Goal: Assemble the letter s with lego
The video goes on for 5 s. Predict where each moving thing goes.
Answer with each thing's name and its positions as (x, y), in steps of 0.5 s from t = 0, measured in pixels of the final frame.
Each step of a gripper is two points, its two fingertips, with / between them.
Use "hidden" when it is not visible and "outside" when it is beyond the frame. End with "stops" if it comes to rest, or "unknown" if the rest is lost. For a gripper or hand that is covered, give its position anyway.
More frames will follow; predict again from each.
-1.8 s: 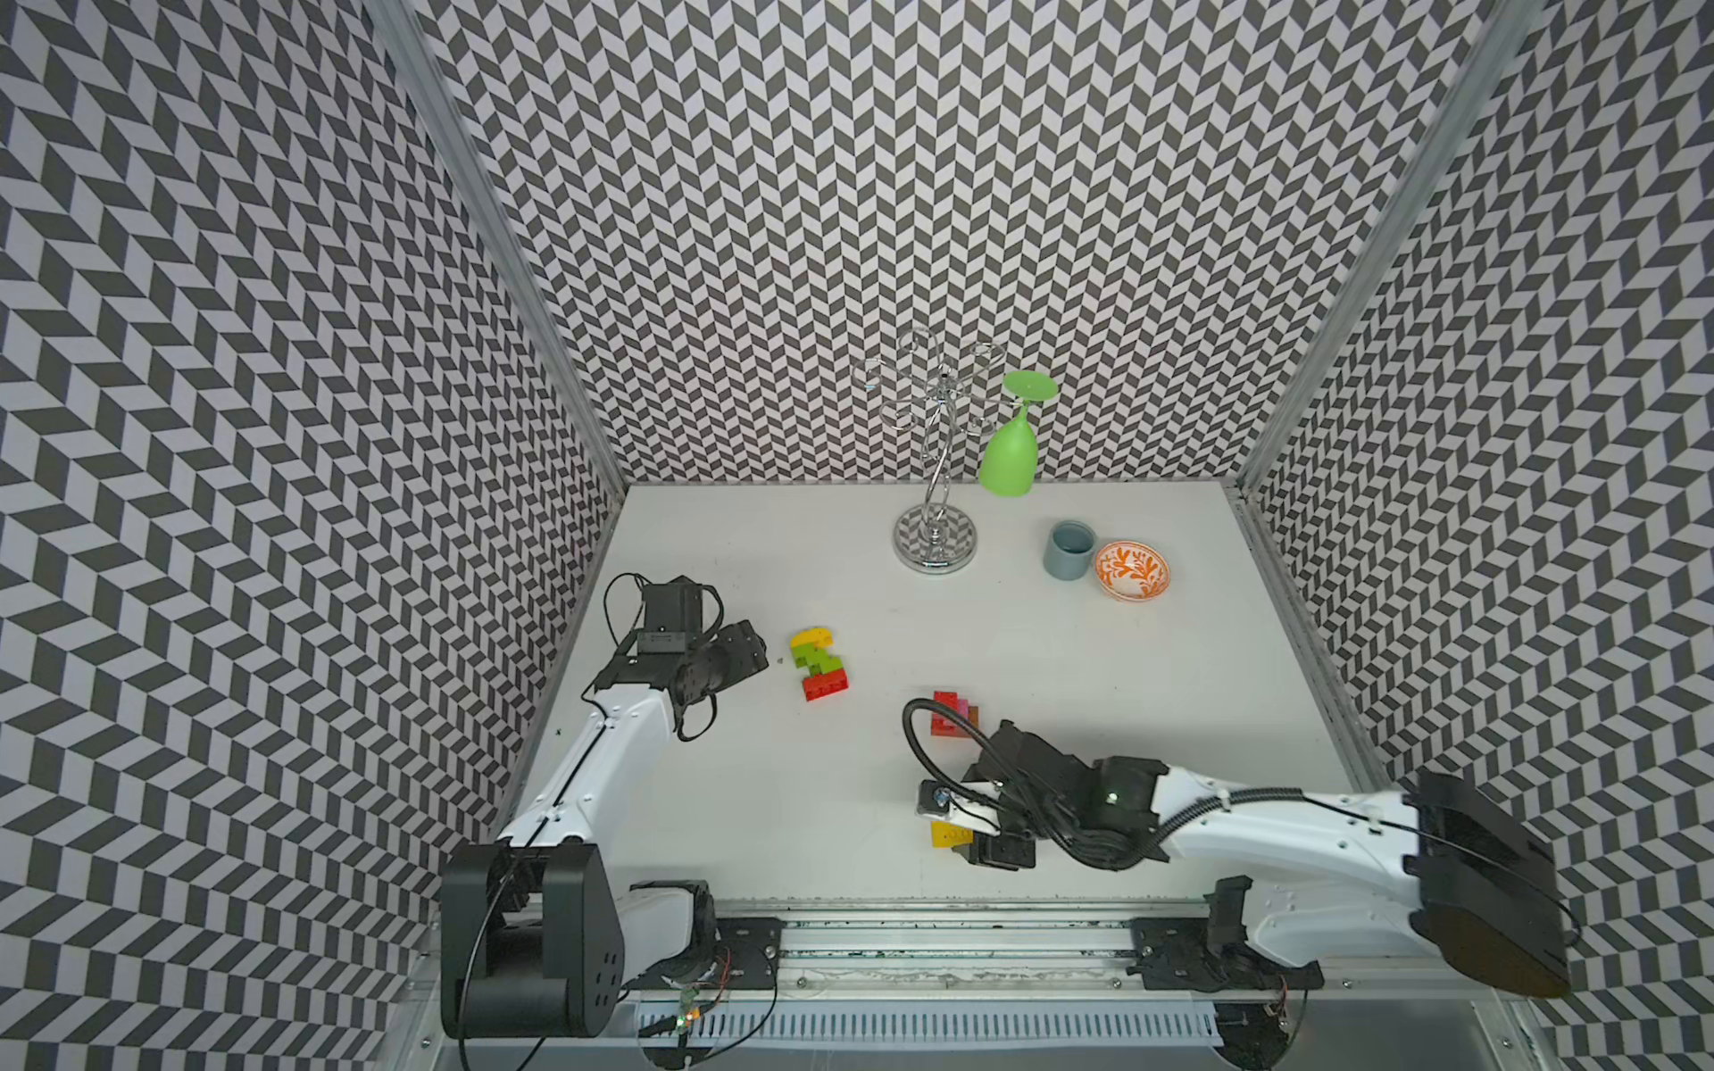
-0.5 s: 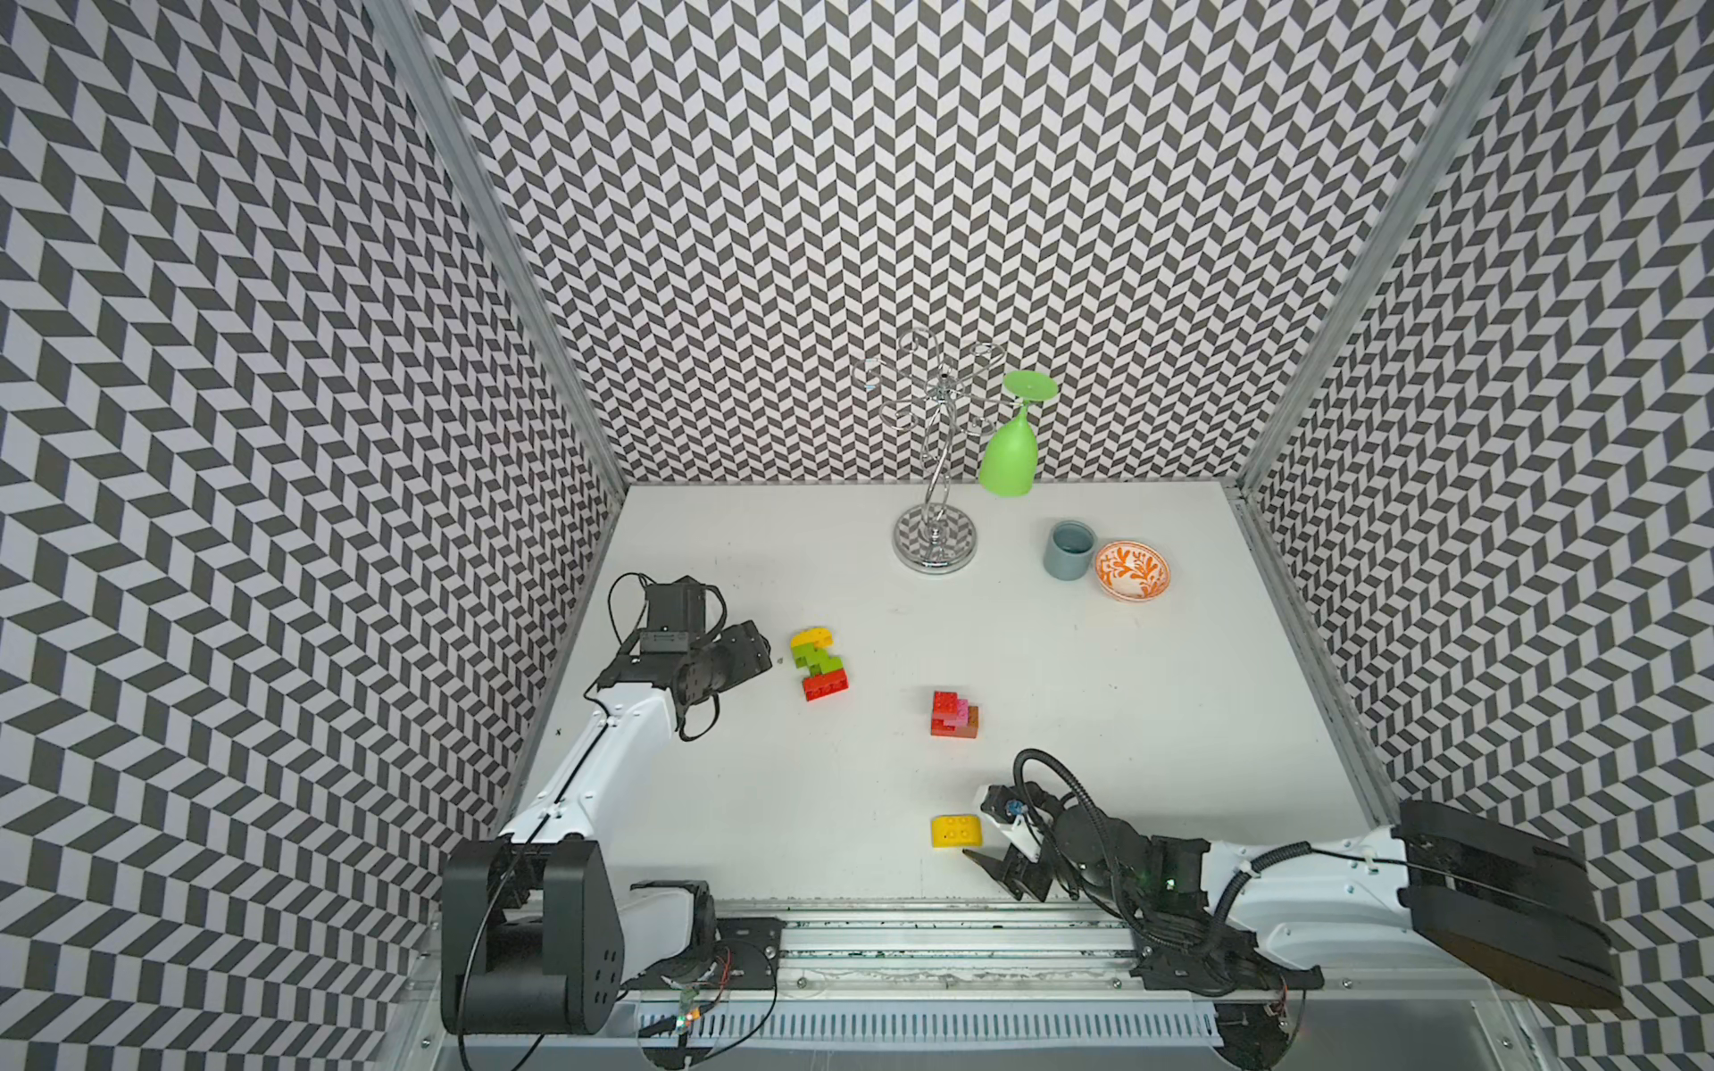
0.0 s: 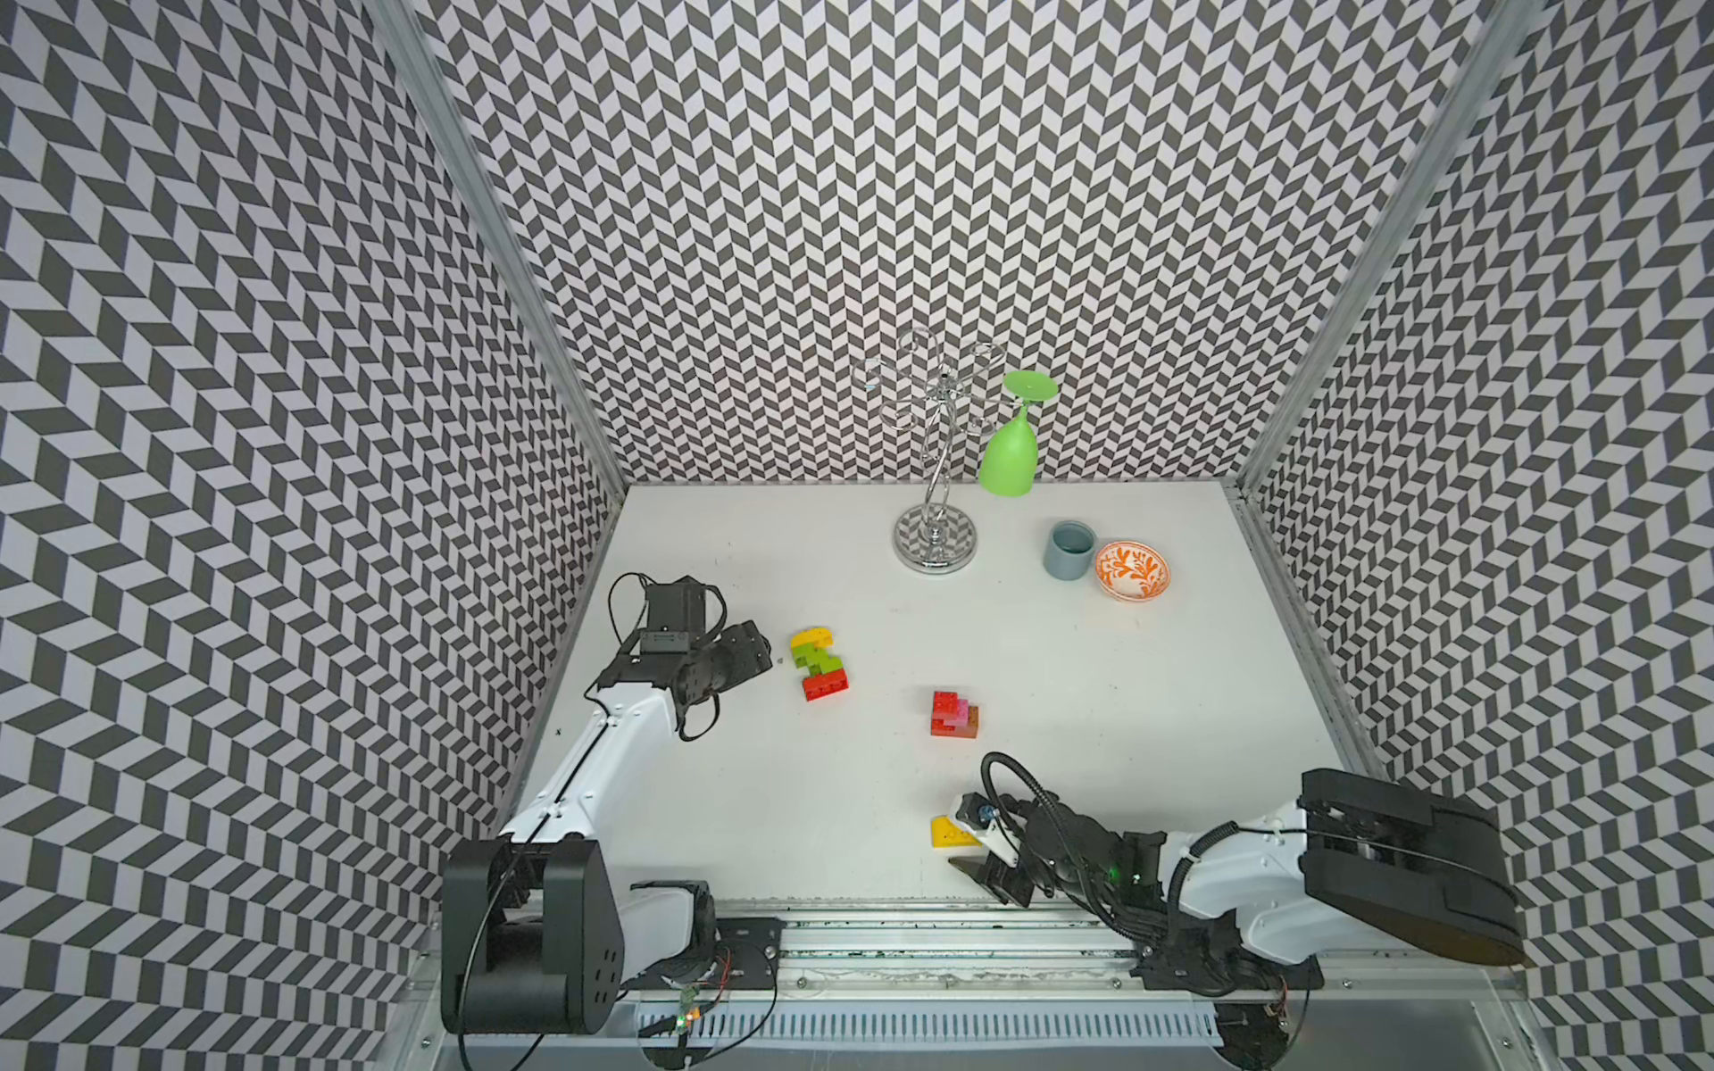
yellow lego brick: (956, 830) (956, 841) (949, 797) (941, 754) (979, 677) (981, 692) (970, 699) stops
left gripper: (771, 664)/(763, 640) (771, 664)/(763, 640) (796, 664)/(797, 641) (820, 664)/(831, 642) (882, 674)/(900, 653) (902, 703)/(926, 677) (911, 716)/(934, 689) (921, 720)/(942, 693) stops
right gripper: (948, 862)/(964, 822) (961, 876)/(977, 833) (956, 830)/(972, 790) (951, 785)/(967, 748) (988, 700)/(1001, 670) (991, 710)/(1000, 683) (981, 714)/(989, 688) (974, 708)/(982, 683) stops

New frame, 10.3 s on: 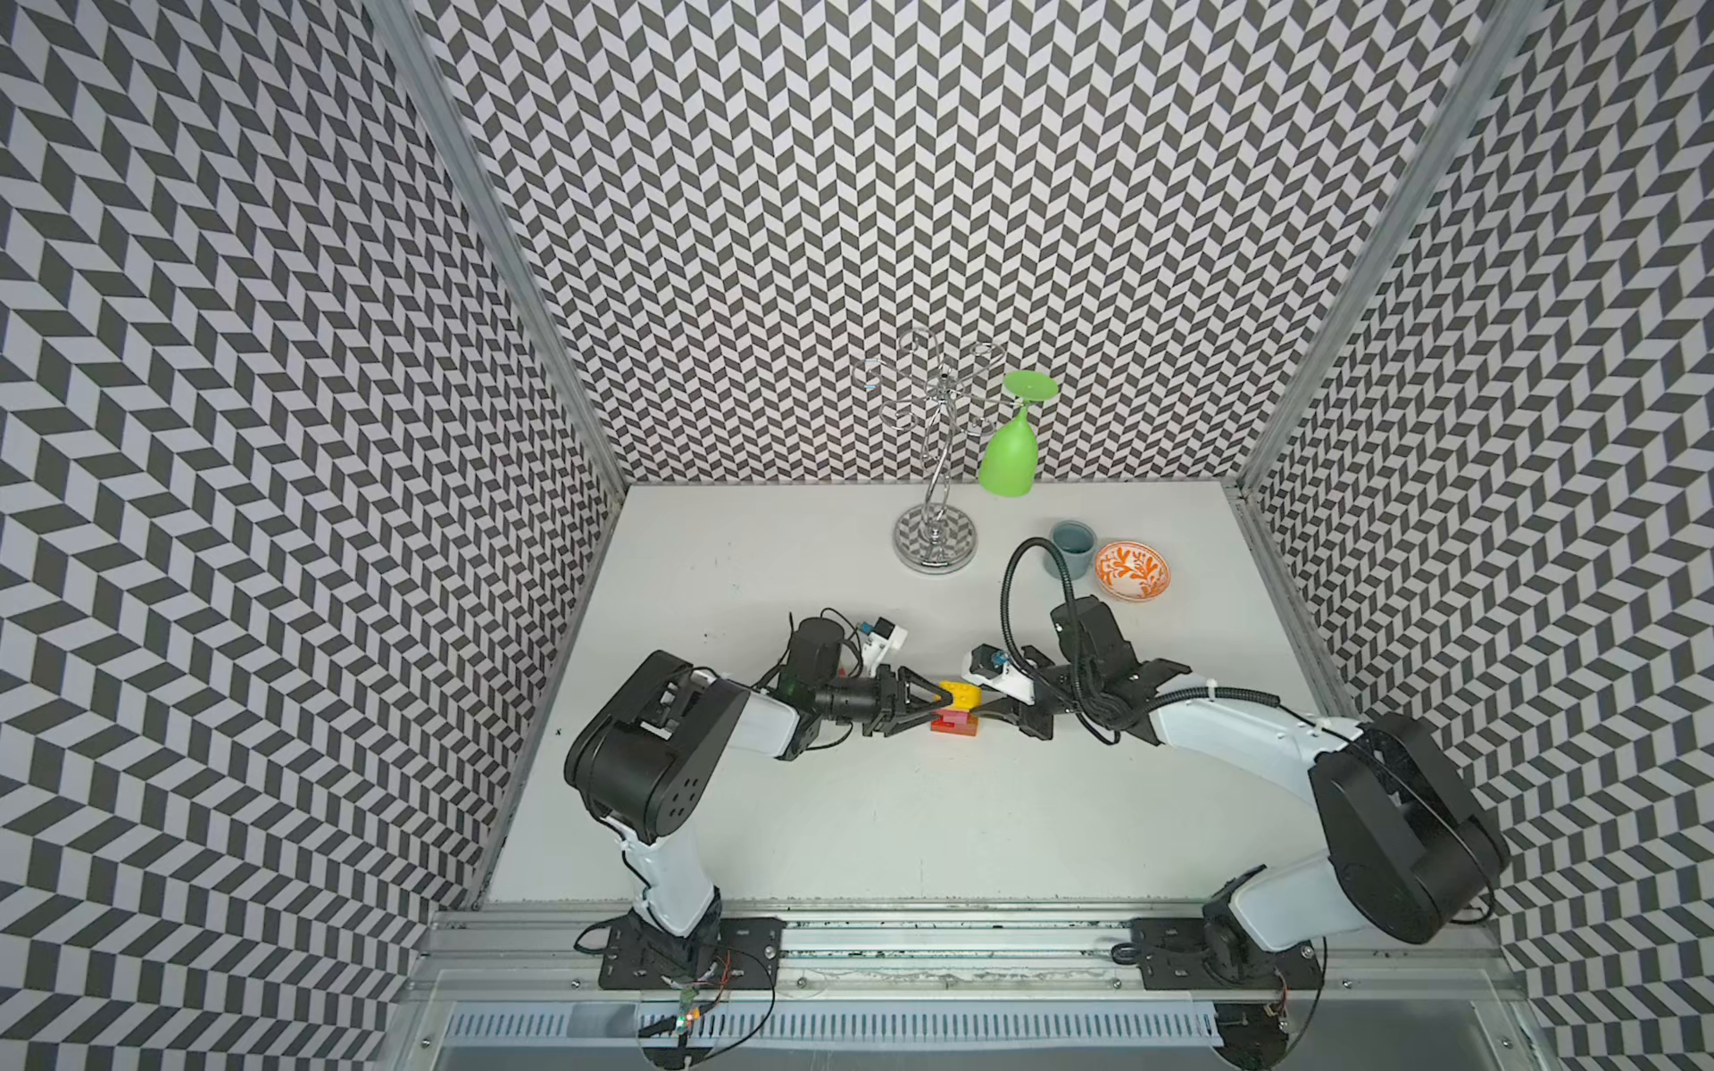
yellow lego brick: (959, 696) (959, 696) (959, 696) (959, 696) (959, 696) (959, 696) (956, 698) (950, 702) (948, 704) (922, 670) (914, 662)
red and pink lego stack: (953, 715) (953, 715) (953, 715) (953, 715) (953, 715) (953, 715) (951, 717) (946, 721) (943, 723) (915, 704) (914, 702)
left gripper: (932, 718)/(953, 696) (932, 718)/(953, 696) (932, 718)/(953, 696) (921, 700)/(947, 676) (874, 676)/(900, 651) (838, 663)/(863, 636) (831, 668)/(858, 638) (826, 669)/(853, 639) (822, 669)/(849, 637) (817, 665)/(845, 635) (808, 656)/(838, 626)
right gripper: (967, 710)/(975, 683) (967, 710)/(975, 683) (969, 710)/(975, 677) (976, 707)/(988, 668) (981, 741)/(1000, 700) (969, 756)/(997, 717) (947, 747)/(980, 708) (945, 751)/(973, 715) (943, 742)/(969, 715) (921, 719)/(944, 695) (920, 712)/(941, 688)

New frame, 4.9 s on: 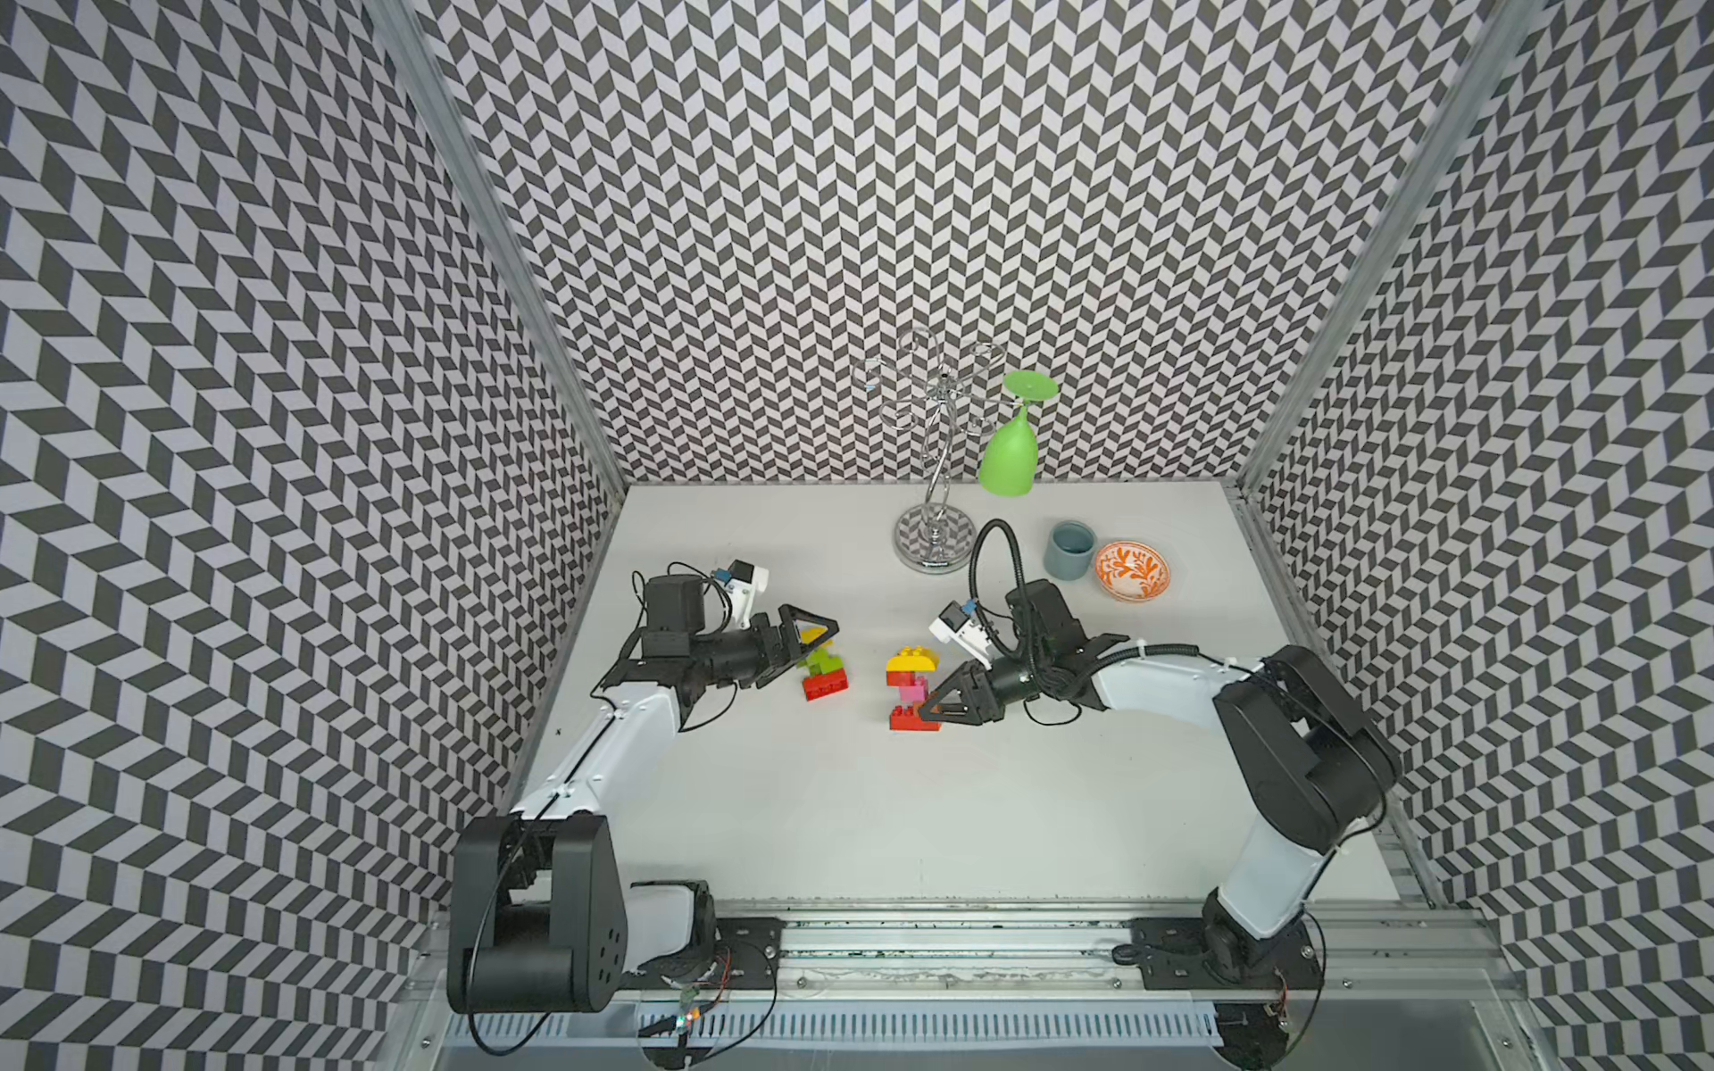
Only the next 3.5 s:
left gripper: (809, 656)/(838, 627) (806, 656)/(836, 625) (804, 656)/(833, 624) (801, 656)/(830, 624) (786, 636)/(813, 599) (743, 627)/(777, 600) (699, 627)/(740, 607) (659, 657)/(701, 630)
right gripper: (919, 712)/(940, 688) (924, 714)/(944, 689) (929, 715)/(948, 691) (929, 710)/(948, 688) (947, 702)/(973, 671) (1043, 703)/(1060, 656) (1125, 698)/(1133, 639) (1125, 666)/(1135, 610)

